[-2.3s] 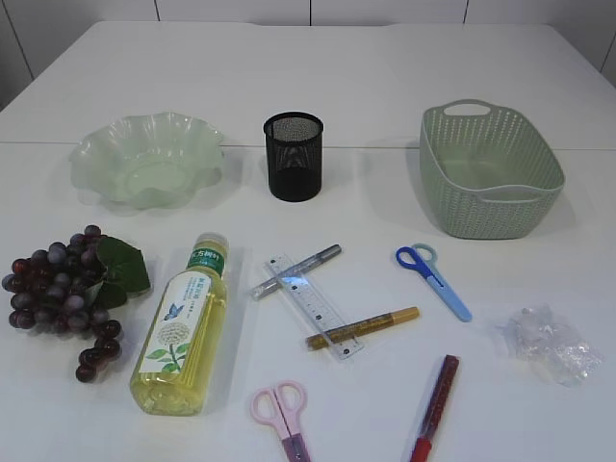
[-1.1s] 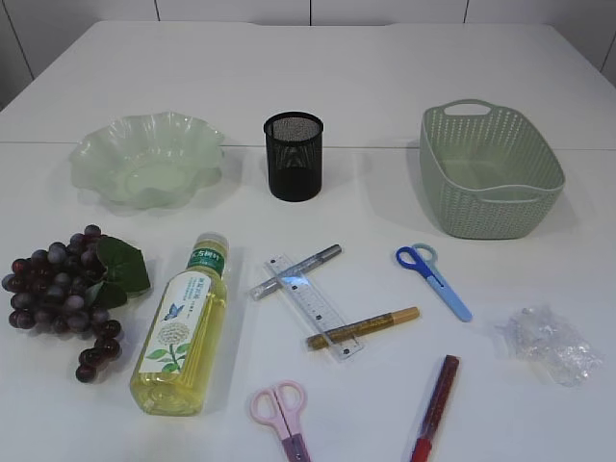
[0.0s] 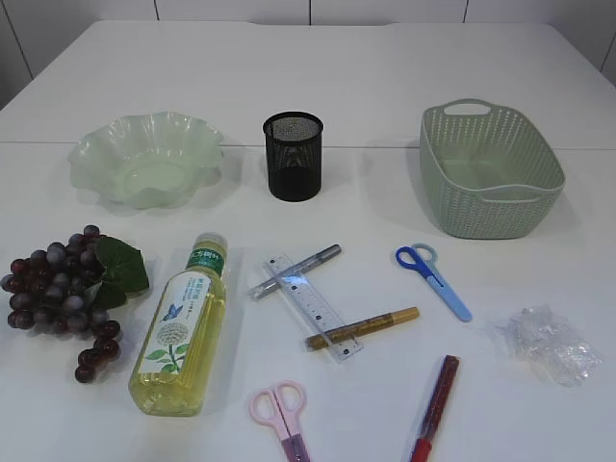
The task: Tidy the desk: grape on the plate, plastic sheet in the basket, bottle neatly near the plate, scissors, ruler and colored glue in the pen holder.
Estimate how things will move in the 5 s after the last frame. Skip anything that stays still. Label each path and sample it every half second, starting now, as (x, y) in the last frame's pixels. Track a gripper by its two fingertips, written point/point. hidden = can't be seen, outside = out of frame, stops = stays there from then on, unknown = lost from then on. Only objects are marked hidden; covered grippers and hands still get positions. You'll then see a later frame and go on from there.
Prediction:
dark purple grape bunch: (73, 293) (73, 293) (73, 293) (73, 293) (73, 293) (73, 293) (74, 293) (76, 294) (82, 293) (86, 287) (58, 259)
robot's left gripper: outside outside outside outside/(51, 264) (3, 276)/(64, 265) (5, 289)/(64, 277) (16, 316)/(74, 304) (36, 313)/(66, 306) (36, 311)/(58, 307) (47, 301)/(69, 301) (17, 241)/(40, 241)

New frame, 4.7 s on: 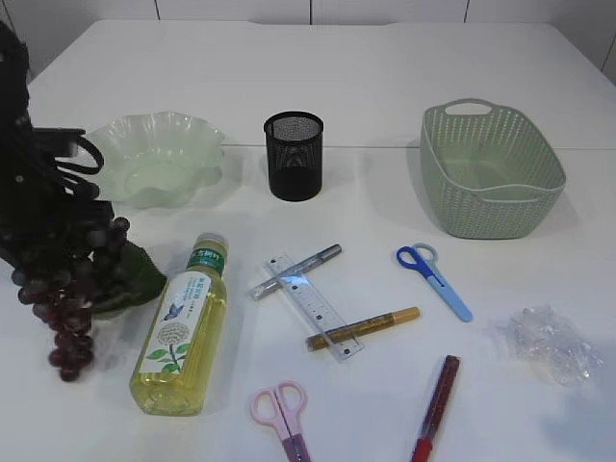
dark purple grape bunch: (85, 283) (47, 222) (53, 102) (82, 54) (118, 59) (137, 78) (147, 121) (143, 139) (137, 152) stops
robot's left gripper: (42, 278)/(65, 278) (3, 220)/(27, 220) (7, 73)/(31, 71) (55, 21)/(76, 19) (102, 28)/(120, 27) (124, 63)/(140, 60) (140, 111)/(158, 108) (132, 132)/(168, 125) (118, 95)/(159, 91) (93, 104)/(137, 102) (70, 94)/(120, 92)

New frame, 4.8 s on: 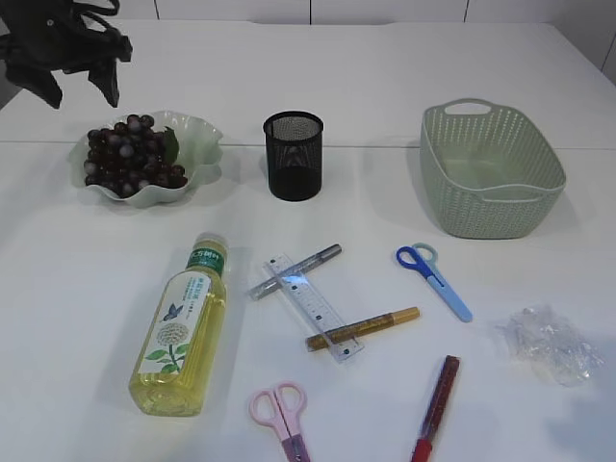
crumpled clear plastic sheet: (552, 345) (552, 345) (552, 345) (552, 345) (558, 347) (560, 348) (564, 352) (568, 354) (574, 362) (580, 376) (572, 316)
robot's left gripper: (67, 97)/(116, 97) (100, 77)/(150, 76) (80, 50)/(129, 50) outside outside outside outside outside outside stops
robot's right gripper: outside outside outside (566, 312)/outside (523, 294)/(573, 287) (518, 314)/(565, 306) (524, 330)/(570, 319) (527, 339)/(570, 327) (545, 332)/(549, 331) (557, 368)/(558, 368) (566, 319)/(567, 318)

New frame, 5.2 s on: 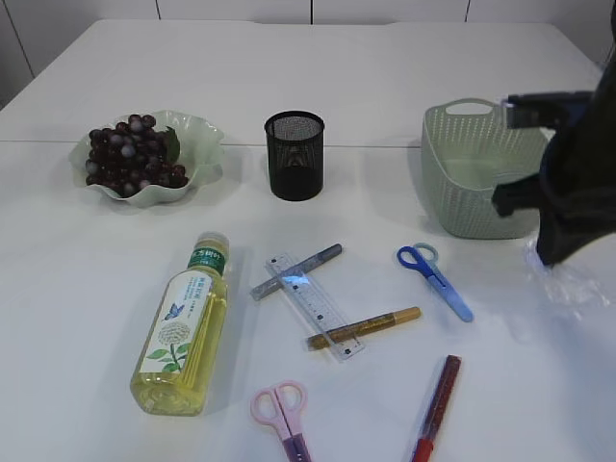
crumpled clear plastic sheet: (566, 275) (526, 141) (504, 111) (516, 137) (509, 140) hidden hidden hidden hidden hidden hidden
robot's left gripper: outside outside outside outside outside outside outside (79, 131)/(127, 126) (115, 213)/(179, 211) (147, 264)/(206, 261) (172, 285)/(228, 281)
robot's right gripper: (550, 260)/(552, 260) (519, 120)/(520, 120) (493, 88)/(495, 88) (516, 118)/(517, 118) (493, 115)/(518, 116) (480, 113)/(523, 117) (480, 89)/(524, 95) (508, 97)/(558, 108) (541, 134)/(596, 144) (541, 128)/(596, 140) (541, 128)/(596, 140)

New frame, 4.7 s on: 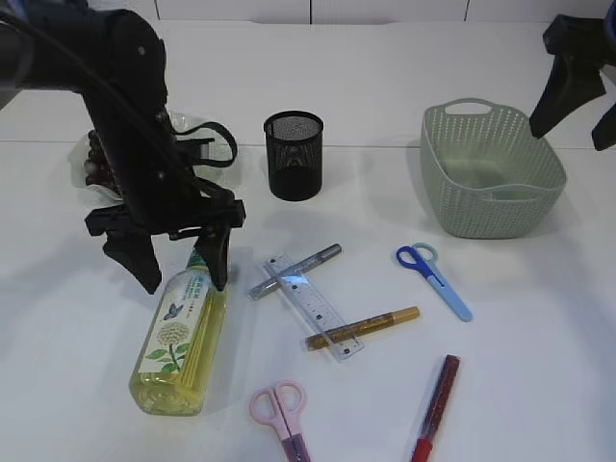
bottle of yellow tea: (183, 329) (185, 329) (183, 329) (181, 329) (178, 328) (145, 301) (88, 252) (47, 202) (64, 187) (94, 180) (100, 186)
robot's left gripper: (163, 285)/(220, 282) (173, 294)/(229, 292) (174, 312)/(229, 310) (175, 322)/(229, 320) (177, 319)/(217, 320) (151, 300)/(190, 307) (100, 243)/(144, 246) (25, 193)/(69, 191) (67, 131)/(106, 134) (88, 164)/(124, 165) (100, 181)/(135, 182)

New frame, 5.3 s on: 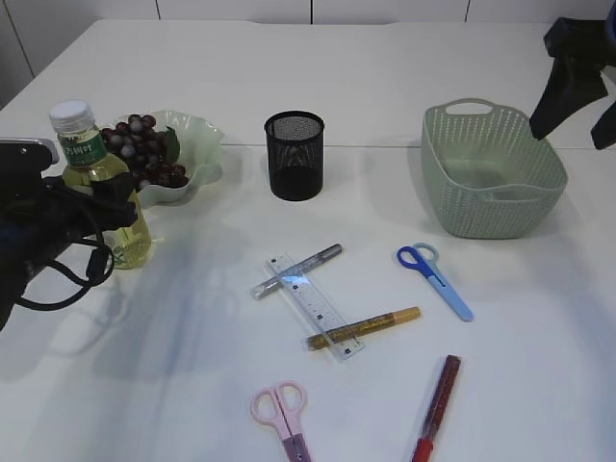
robot's left gripper: (101, 179)/(136, 181) (101, 180)/(144, 182) (91, 171)/(138, 172) (63, 99)/(113, 100) (41, 80)/(91, 81) outside/(18, 90) outside outside outside outside outside
robot's right gripper: (541, 129)/(595, 138) (541, 129)/(595, 138) (541, 129)/(595, 138) (541, 129)/(595, 138) (540, 129)/(595, 138) (535, 127)/(589, 138) (544, 130)/(594, 138) (419, 171)/(468, 167) (403, 188)/(454, 184) (401, 278)/(452, 268) (426, 277)/(474, 262)

